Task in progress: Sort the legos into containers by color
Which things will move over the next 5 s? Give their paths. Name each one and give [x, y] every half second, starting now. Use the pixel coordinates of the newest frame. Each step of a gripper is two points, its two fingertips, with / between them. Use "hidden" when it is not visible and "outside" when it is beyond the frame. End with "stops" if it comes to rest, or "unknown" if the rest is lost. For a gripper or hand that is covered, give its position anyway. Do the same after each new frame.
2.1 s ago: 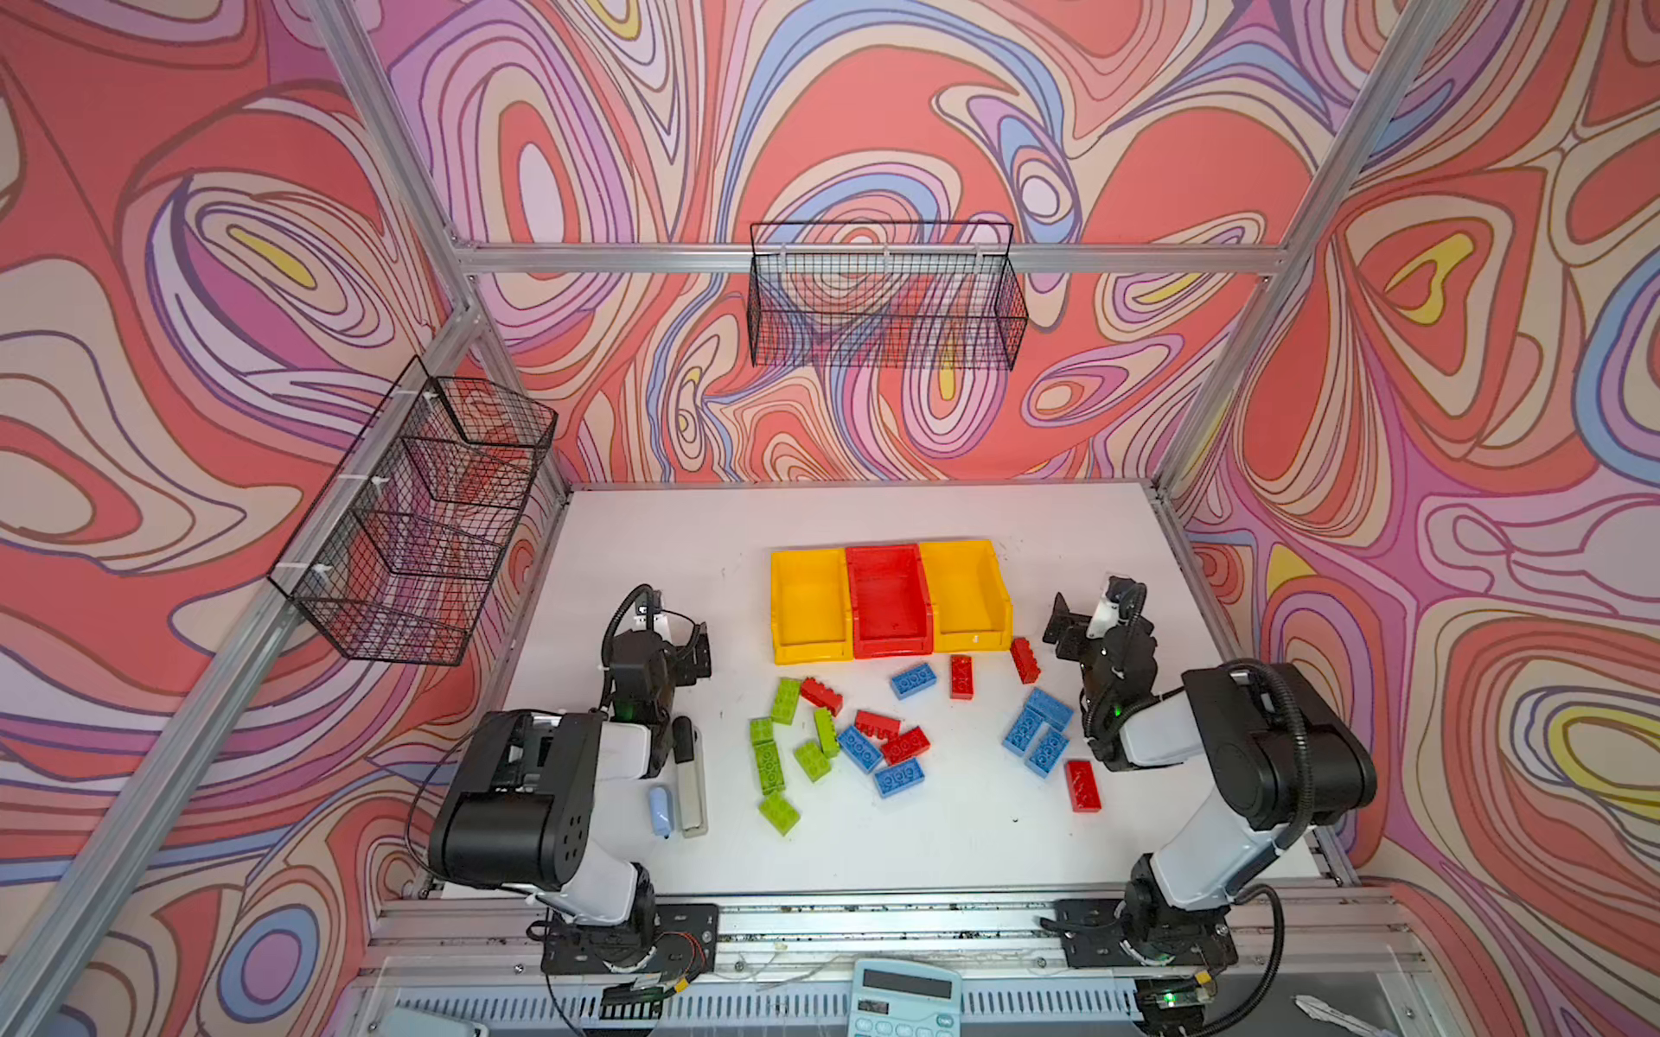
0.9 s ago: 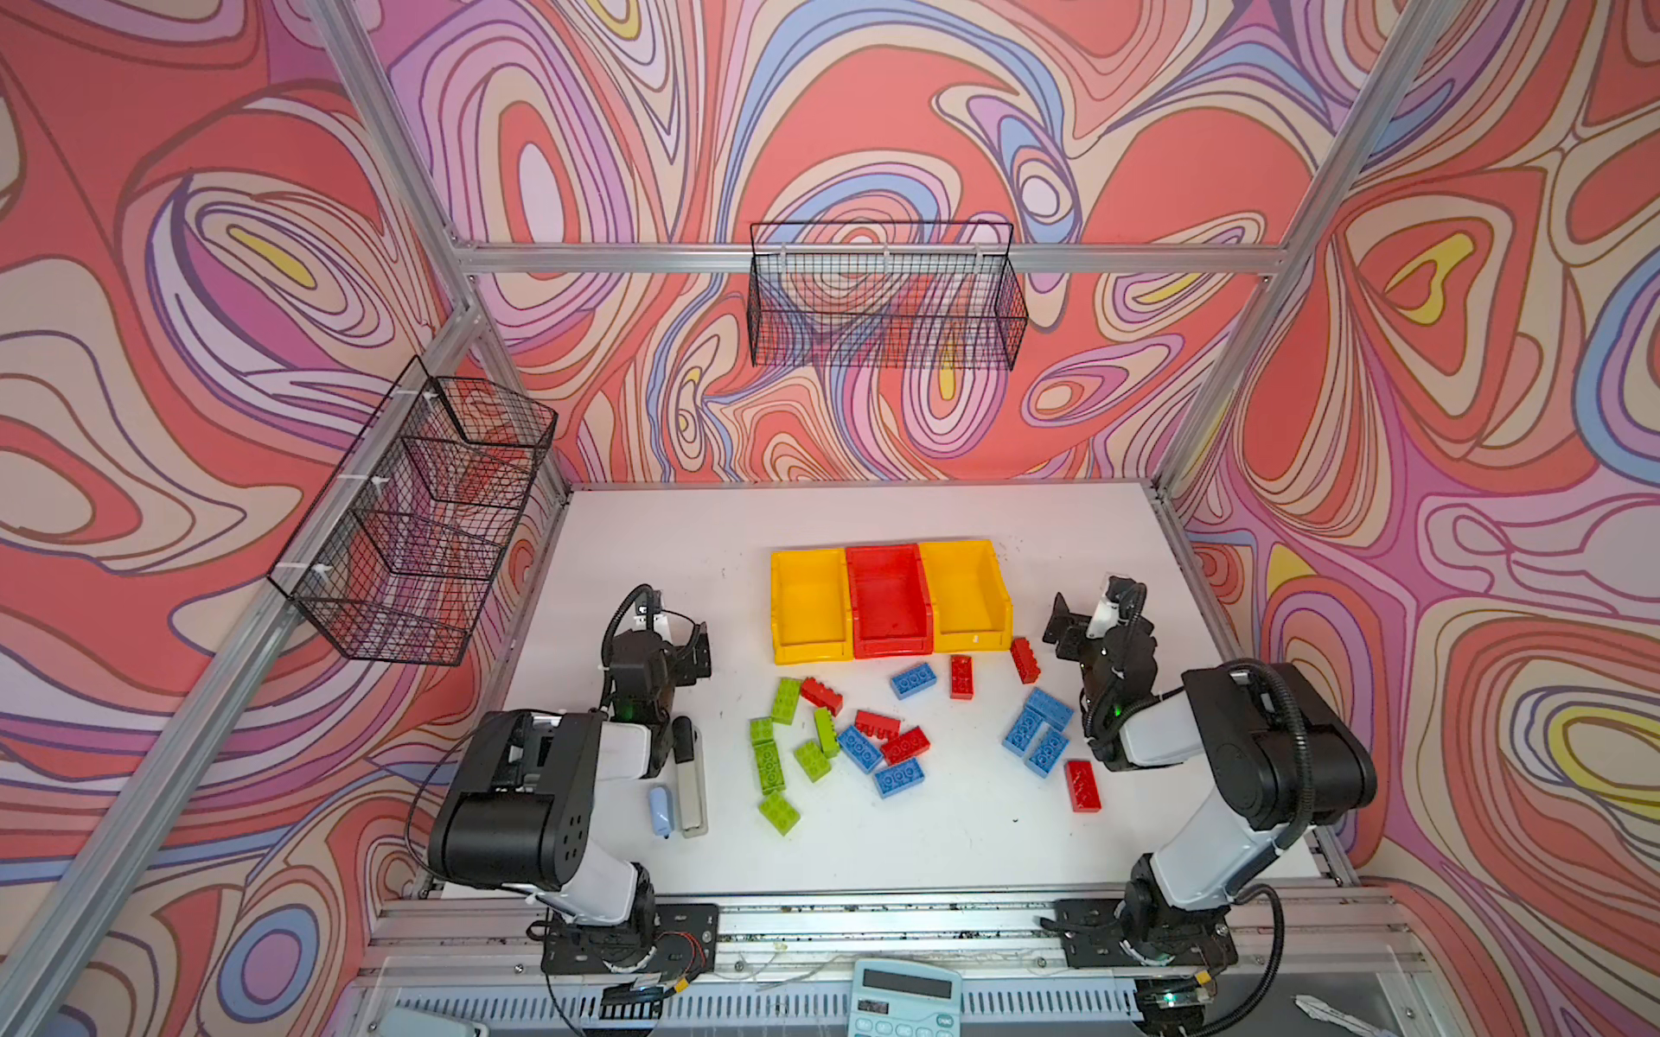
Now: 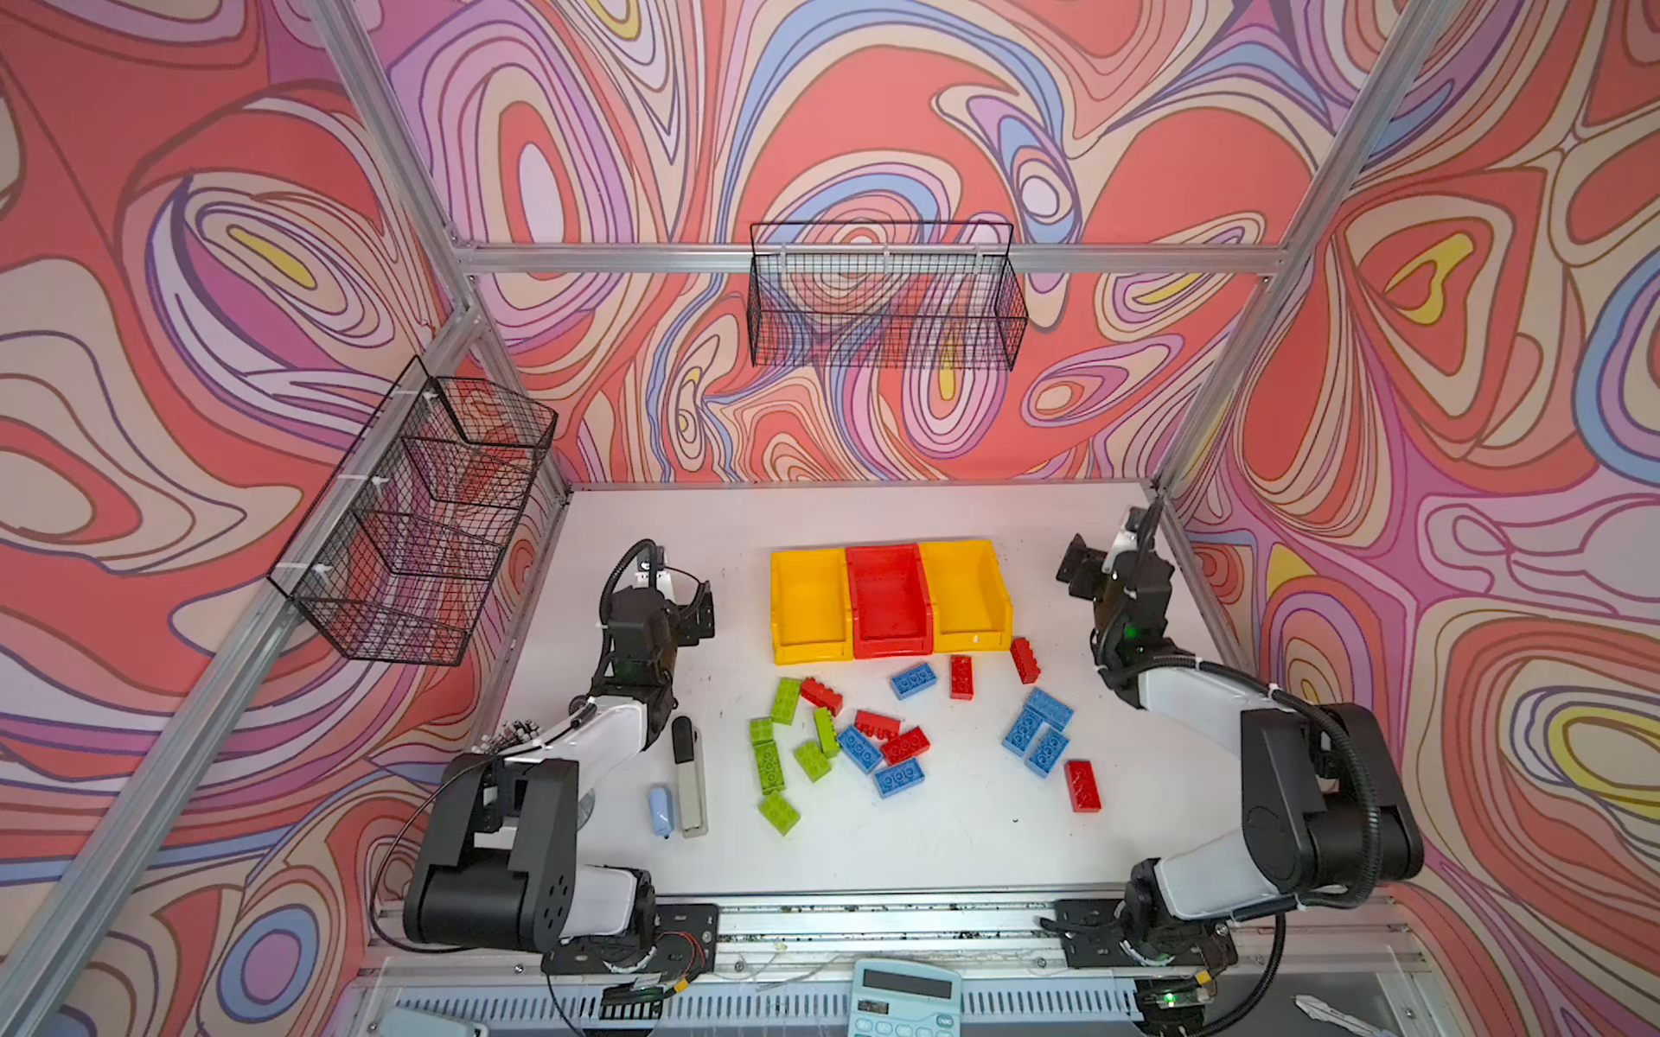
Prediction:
red lego brick: [1025, 658] [1025, 658] [1025, 658] [1025, 658] [1028, 660] [1032, 661] [1021, 636] [991, 572] [969, 585] [973, 594] hidden
robot's left gripper: [635, 589]/[701, 587] [714, 554]/[782, 564] [813, 616]/[879, 639] [815, 606]/[882, 627] [814, 604]/[881, 624] [801, 611]/[869, 627] [803, 608]/[872, 625] [805, 613]/[873, 631] [801, 614]/[869, 633] [809, 624]/[875, 643] [805, 650]/[868, 667]
robot's right gripper: [1075, 539]/[1137, 553] [1067, 568]/[1109, 577] [1037, 629]/[1075, 638] [1022, 652]/[1055, 661] [1017, 653]/[1043, 659] [1019, 647]/[1038, 650] [1032, 645]/[1044, 648] [1004, 542]/[1016, 545] [954, 561]/[981, 567] [964, 588]/[998, 594] [954, 657]/[985, 663]

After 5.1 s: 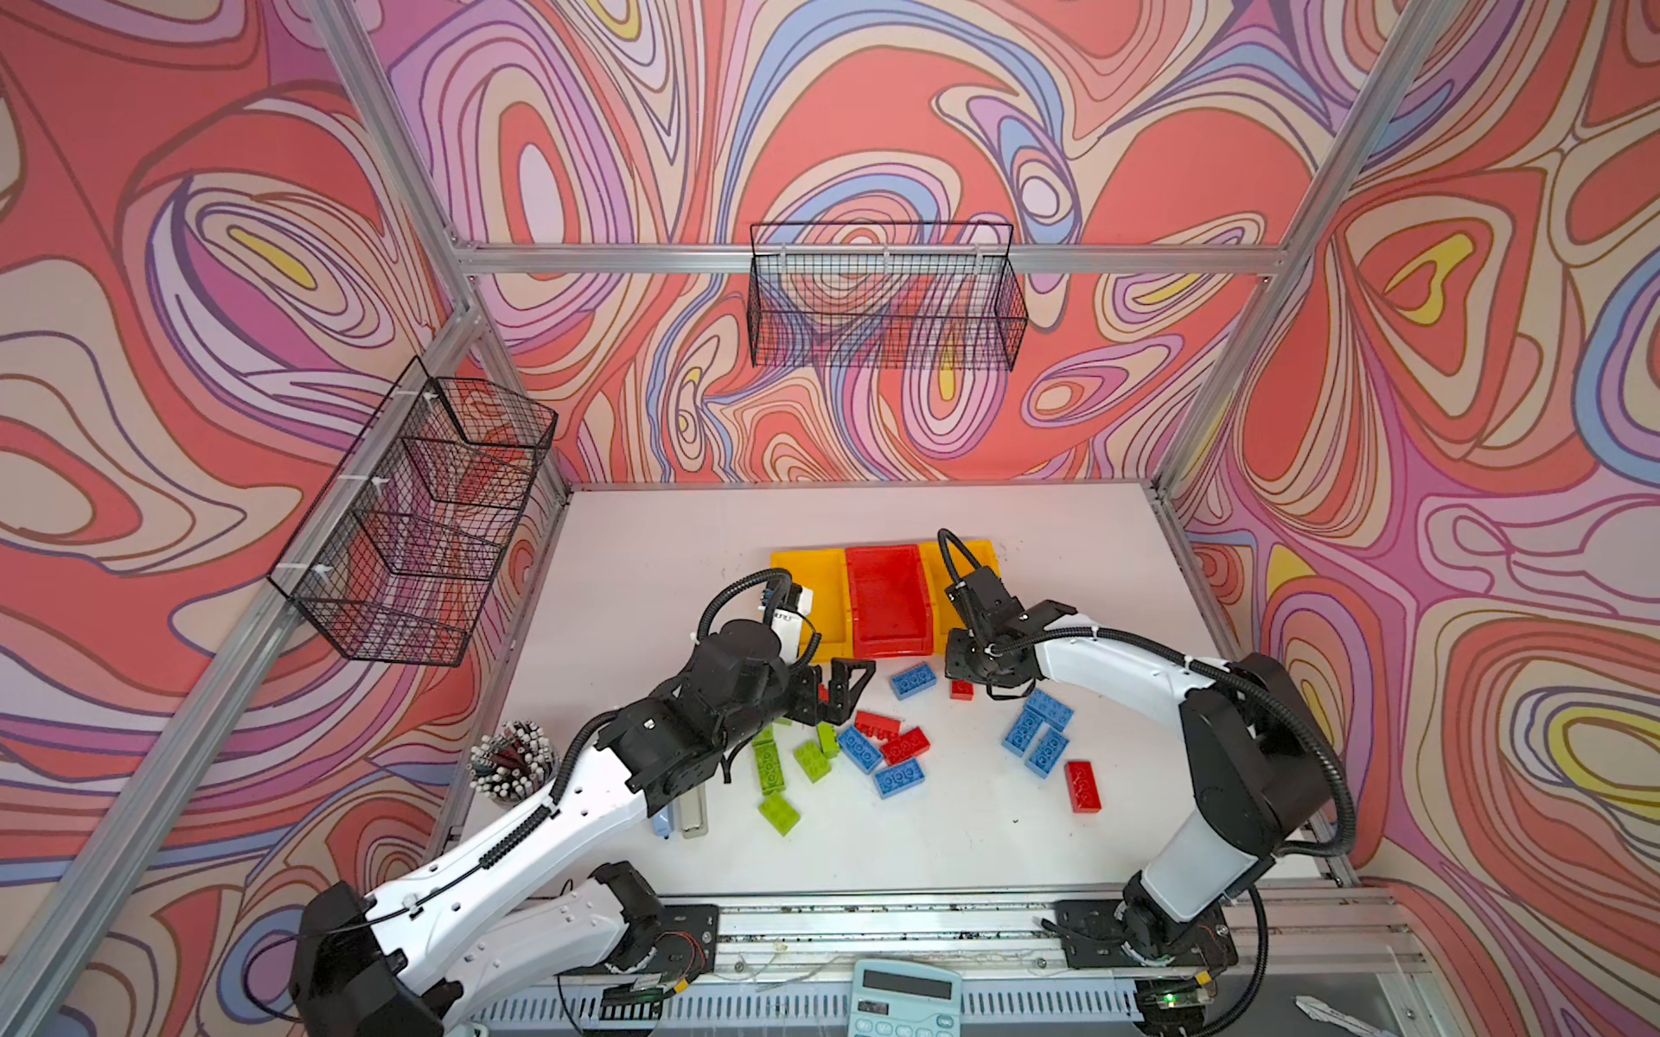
red lego brick: [960, 677] [962, 675] [965, 674] hidden hidden [947, 588] stops
red lego brick: [1082, 783] [1082, 783] [1082, 783] [1082, 783] [1082, 783] [1082, 783] [1082, 783] [1077, 784] [1066, 750] [1026, 649] [973, 614]
robot's left gripper: [801, 650]/[865, 666] [789, 658]/[855, 674] [798, 660]/[862, 677] [809, 647]/[873, 665] [814, 635]/[879, 653] [841, 647]/[905, 672] [865, 668]/[927, 697] [855, 671]/[918, 699] [855, 670]/[917, 700] [847, 669]/[911, 698] [821, 659]/[889, 683]
robot's right gripper: [951, 662]/[981, 667] [953, 674]/[969, 676] [960, 624]/[977, 627] [949, 586]/[965, 587] [948, 566]/[979, 569] [1028, 646]/[1065, 657] [1072, 756]/[1115, 780] [1059, 770]/[1095, 791] [1061, 773]/[1078, 783] [1022, 633]/[1039, 641] [960, 584]/[980, 589]

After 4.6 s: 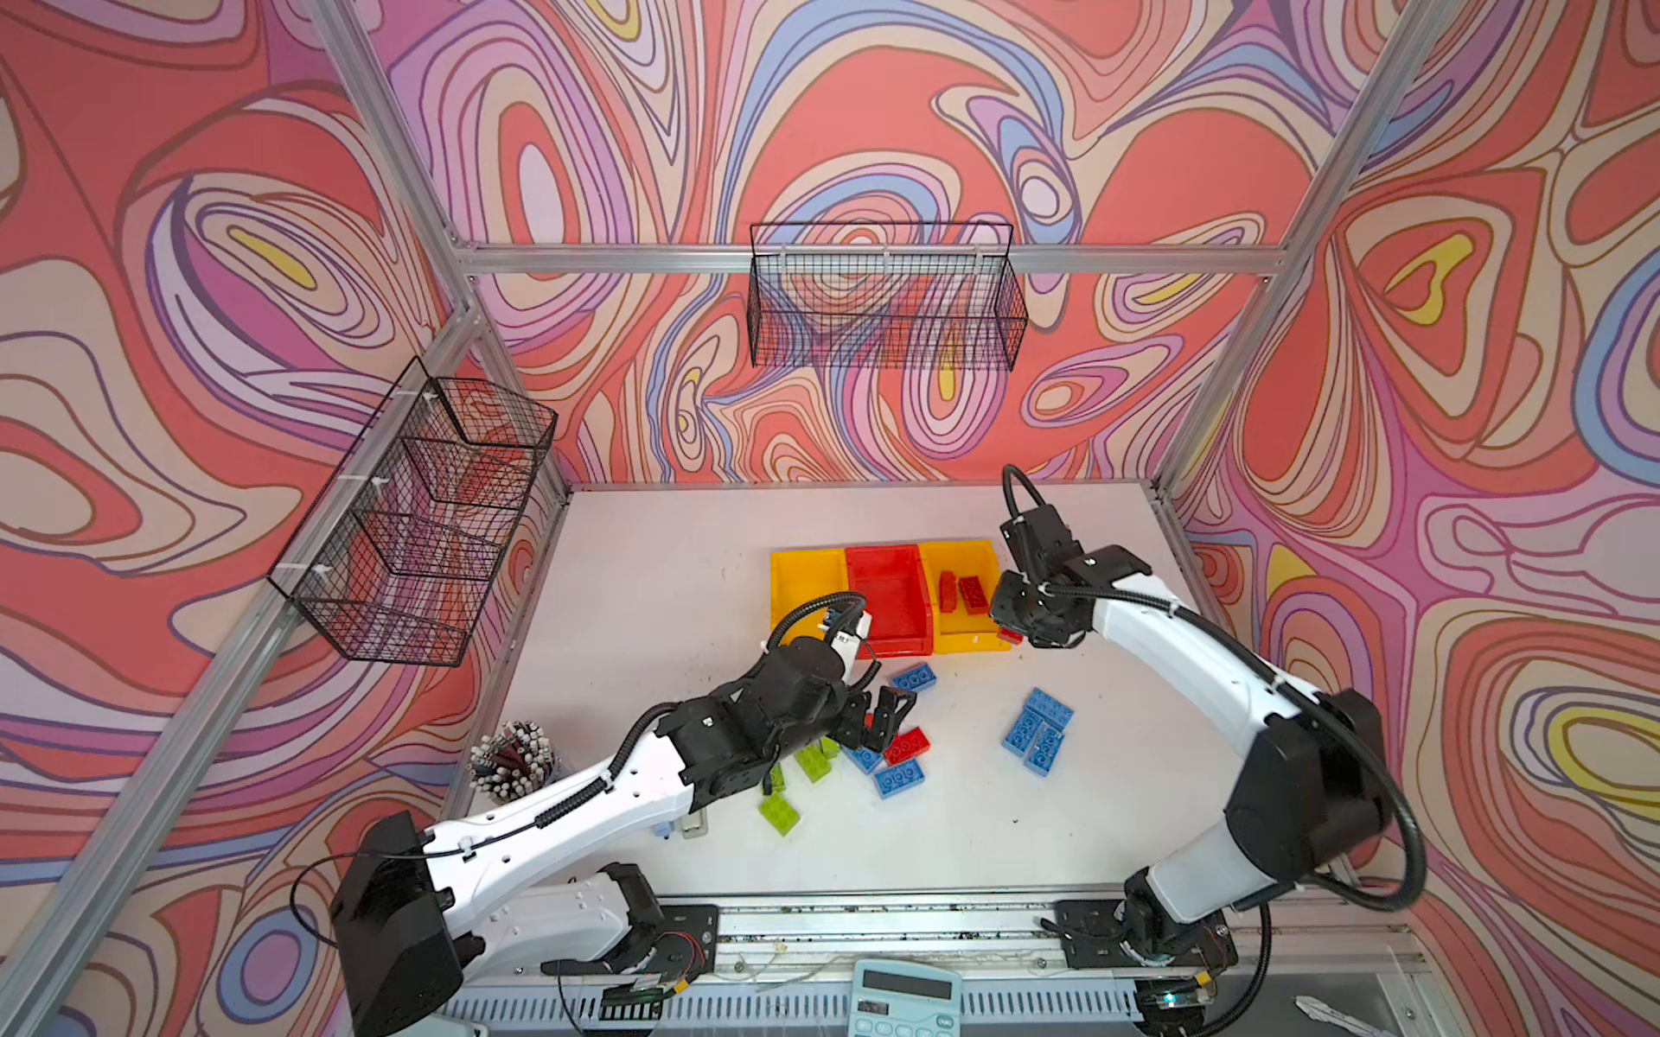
red lego brick: [1012, 622] [963, 612] hidden [947, 609] [947, 609] [947, 609] [947, 609] [947, 609] [947, 609] [947, 609] hidden
red lego brick: hidden hidden [820, 695] [820, 695] [820, 695] [820, 695] [826, 685] [897, 618] [967, 574] [960, 594] [960, 594]
robot's left gripper: [842, 668]/[906, 696] [816, 662]/[884, 684] [779, 682]/[849, 698] [719, 721]/[788, 724] [709, 733]/[778, 734] [709, 733]/[779, 734] [725, 721]/[796, 728] [757, 690]/[828, 703] [828, 642]/[898, 663] [837, 635]/[906, 655] [799, 681]/[866, 697]
robot's right gripper: [1005, 614]/[1022, 621] [951, 580]/[980, 586] [925, 593]/[957, 596] [834, 663]/[867, 659] [801, 685]/[833, 677] [808, 692]/[826, 687] [817, 689]/[828, 685] [872, 575]/[884, 574] [967, 553]/[978, 555] [952, 564]/[983, 567] [915, 618]/[966, 622]

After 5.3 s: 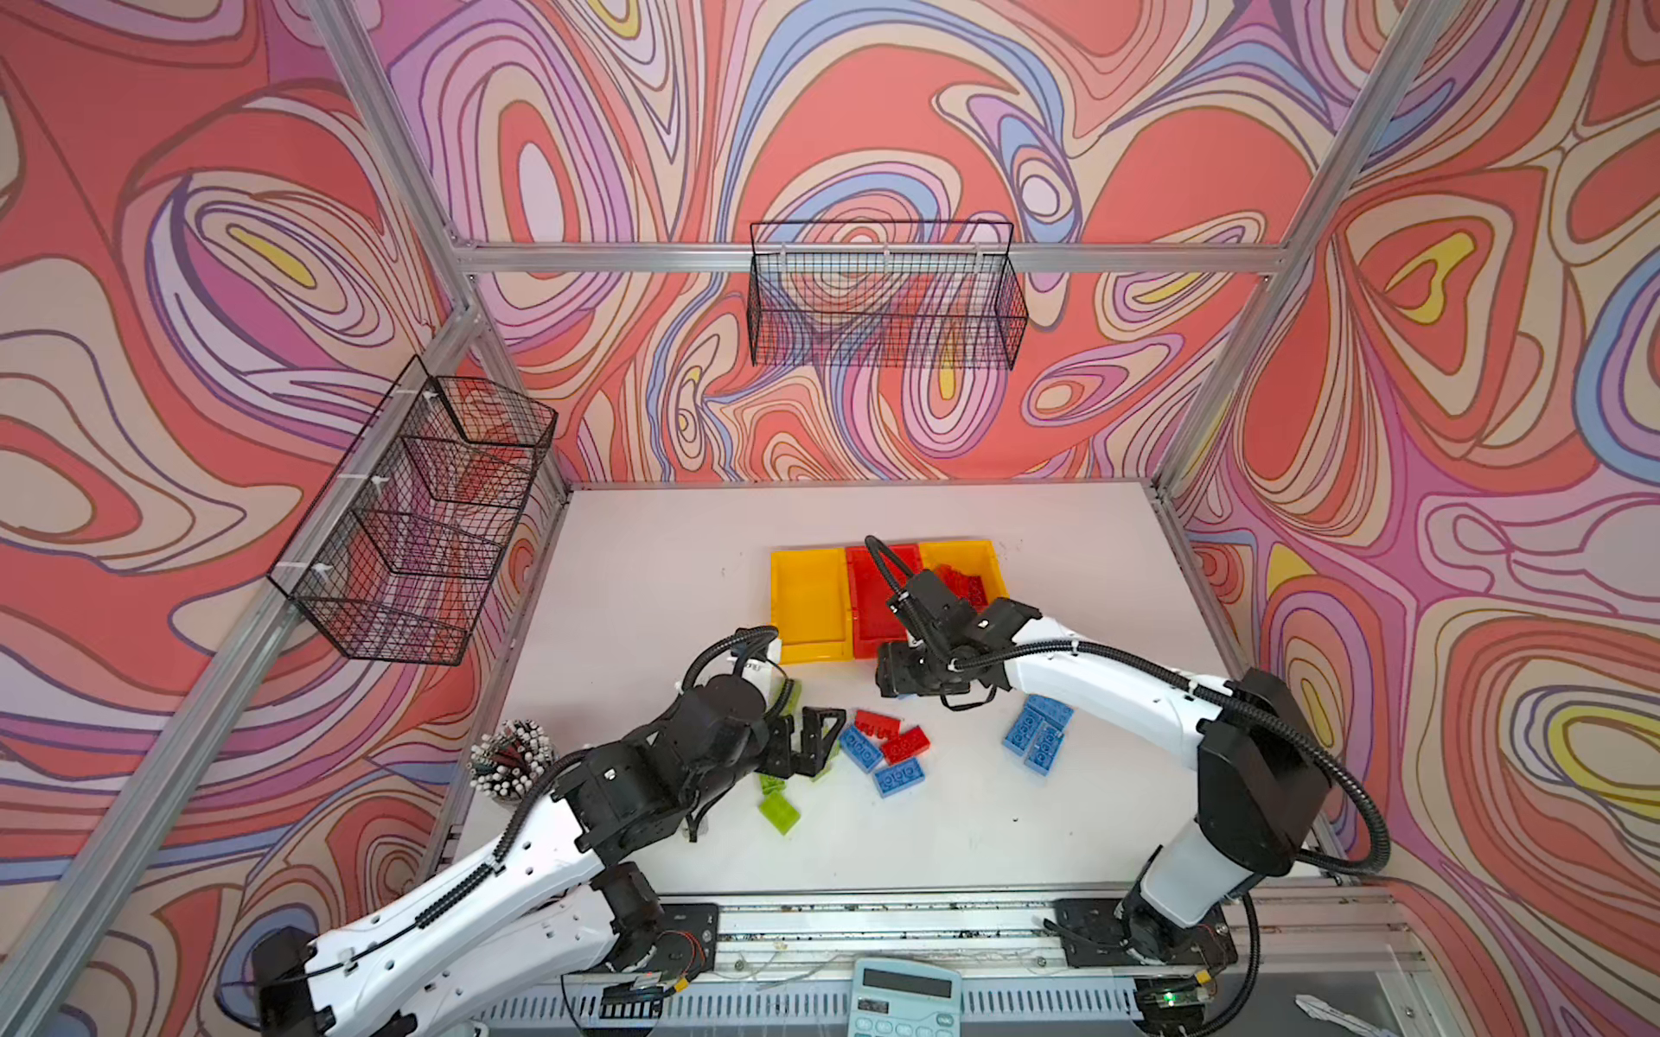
red lego brick: [877, 723] [877, 723] hidden hidden hidden [924, 615] [976, 584] [970, 586] hidden [970, 586] [970, 586]
robot's left gripper: [769, 704]/[836, 716] [738, 738]/[804, 739] [725, 742]/[791, 736] [723, 741]/[790, 735] [723, 735]/[792, 734] [754, 694]/[825, 703] [798, 641]/[867, 652] [795, 659]/[864, 668] [752, 708]/[818, 711] [716, 729]/[782, 723] [717, 732]/[784, 726]
robot's right gripper: [880, 678]/[925, 677] [864, 703]/[896, 695] [862, 724]/[889, 714] [872, 723]/[893, 714] [866, 701]/[877, 697] [936, 576]/[948, 576] [963, 569]/[986, 570] [960, 573]/[1004, 578] [895, 701]/[943, 696] [888, 736]/[936, 725] [890, 749]/[939, 736]

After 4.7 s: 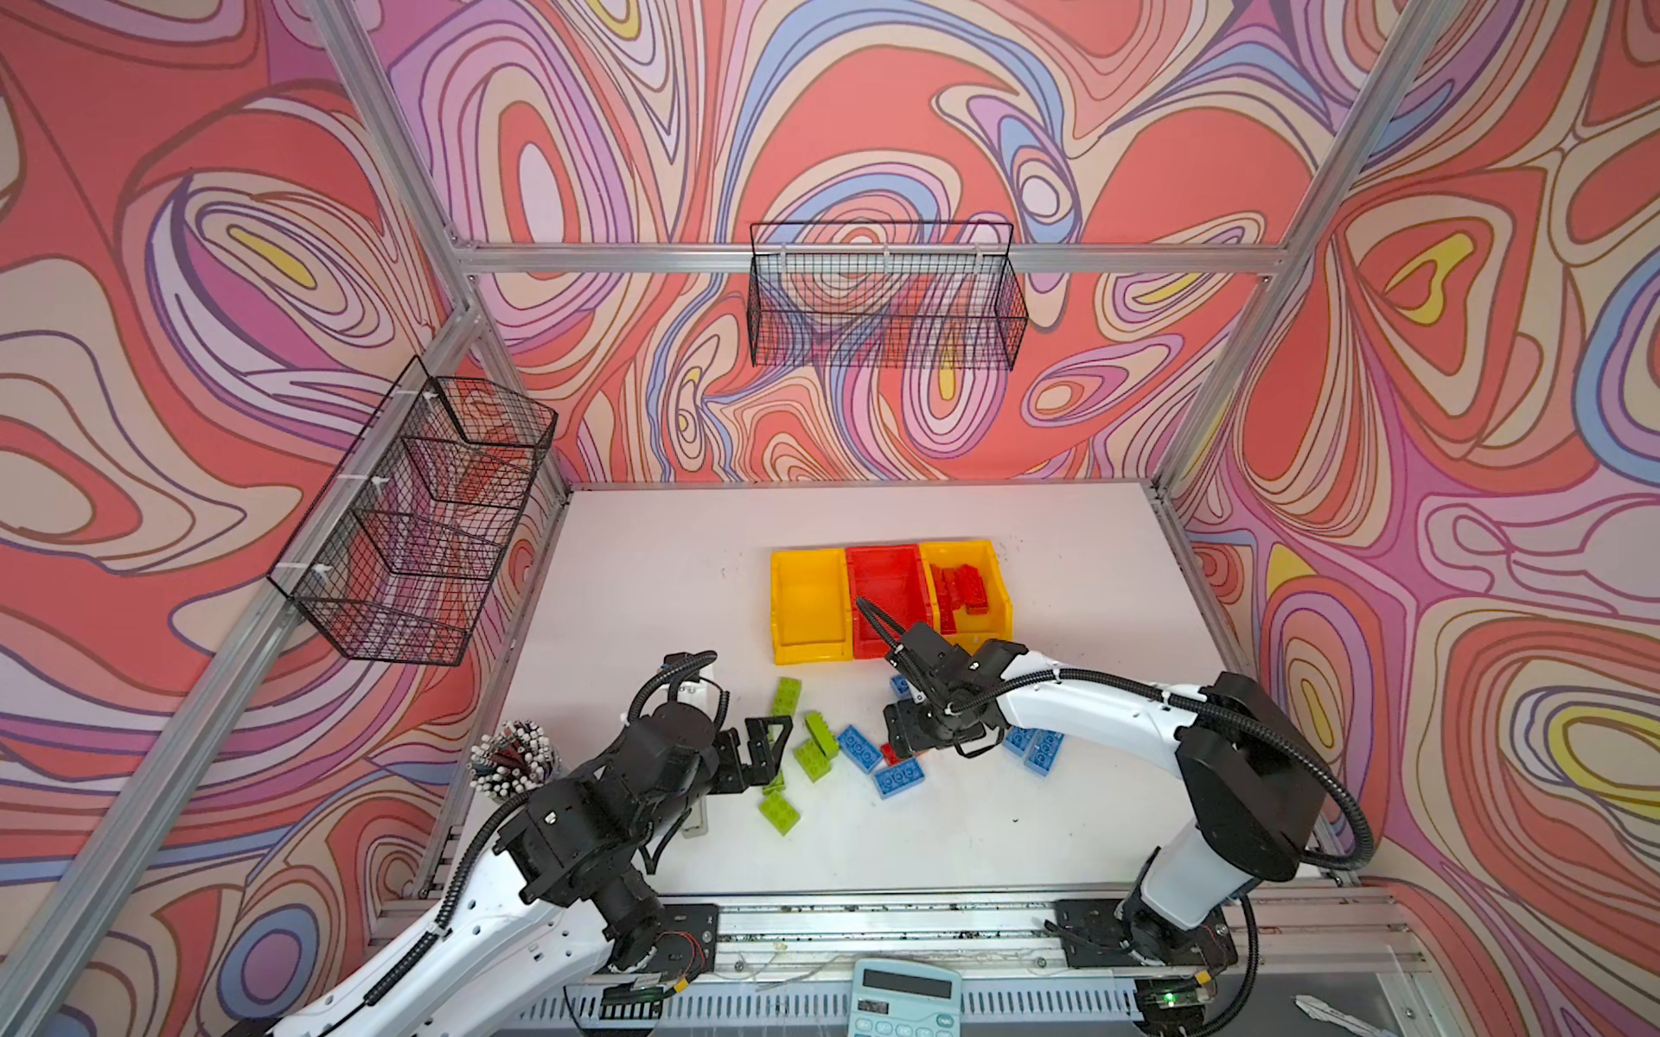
red lego brick: [905, 744] hidden [900, 747] [902, 722] [958, 605] [962, 572] stops
robot's left gripper: [715, 731]/[782, 724] [717, 732]/[784, 726] [714, 730]/[781, 724] [720, 722]/[788, 720] [754, 691]/[823, 694] [780, 660]/[850, 664] [791, 654]/[860, 659] [784, 699]/[851, 694] [778, 701]/[846, 691] [769, 699]/[831, 695] [773, 691]/[818, 690]
robot's right gripper: [892, 743]/[940, 731] [890, 755]/[938, 741] [885, 751]/[916, 741] [891, 728]/[919, 718] [947, 602]/[977, 601] [950, 563]/[980, 564] [946, 554]/[989, 554] [962, 574]/[1021, 577] [972, 609]/[1031, 613] [980, 626]/[1039, 630] [987, 626]/[1048, 631]

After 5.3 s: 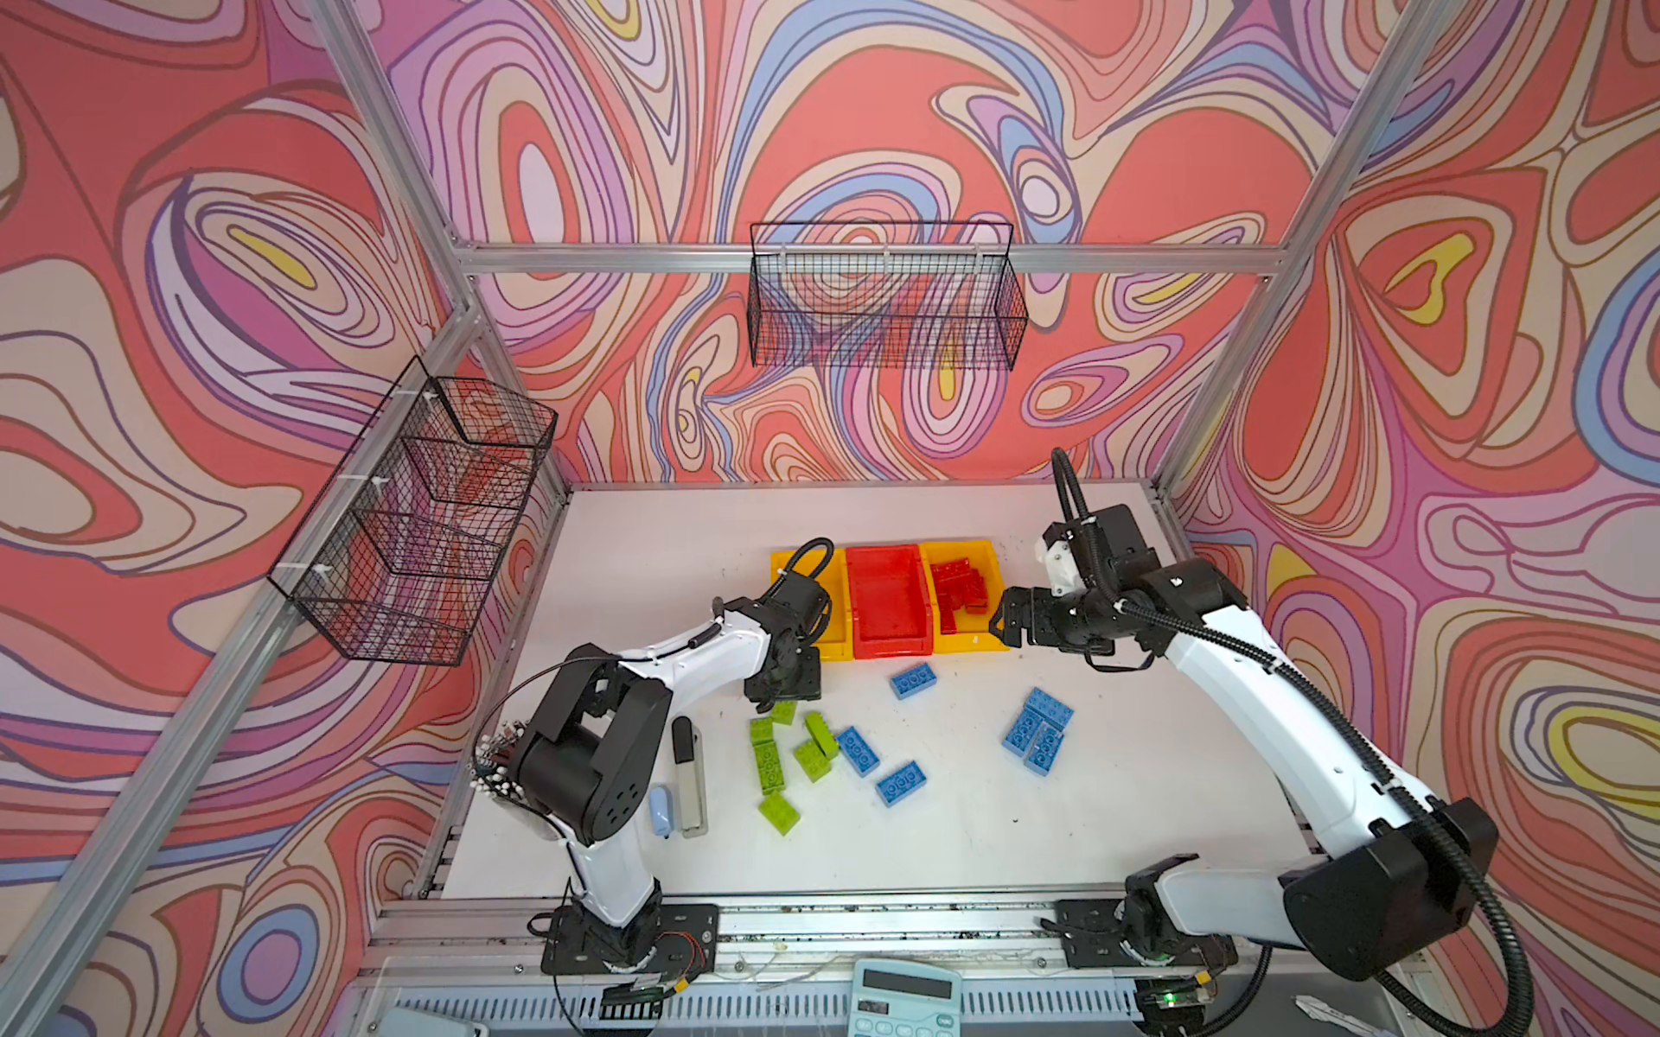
green lego brick: [783, 700] [791, 689] [799, 678] [805, 652] [811, 627] stops
green lego brick: [763, 734] [763, 734] [763, 734] [763, 734] [763, 734] [763, 734] [763, 734] [763, 734] hidden hidden [809, 612]
robot's left gripper: [776, 692]/[812, 690] [789, 703]/[800, 702] [794, 672]/[804, 671] [813, 605]/[826, 604] [779, 610]/[828, 604] [719, 735]/[773, 712] [734, 757]/[781, 735] [743, 744]/[771, 733] [759, 709]/[773, 704] [783, 632]/[797, 628] [796, 603]/[828, 595]

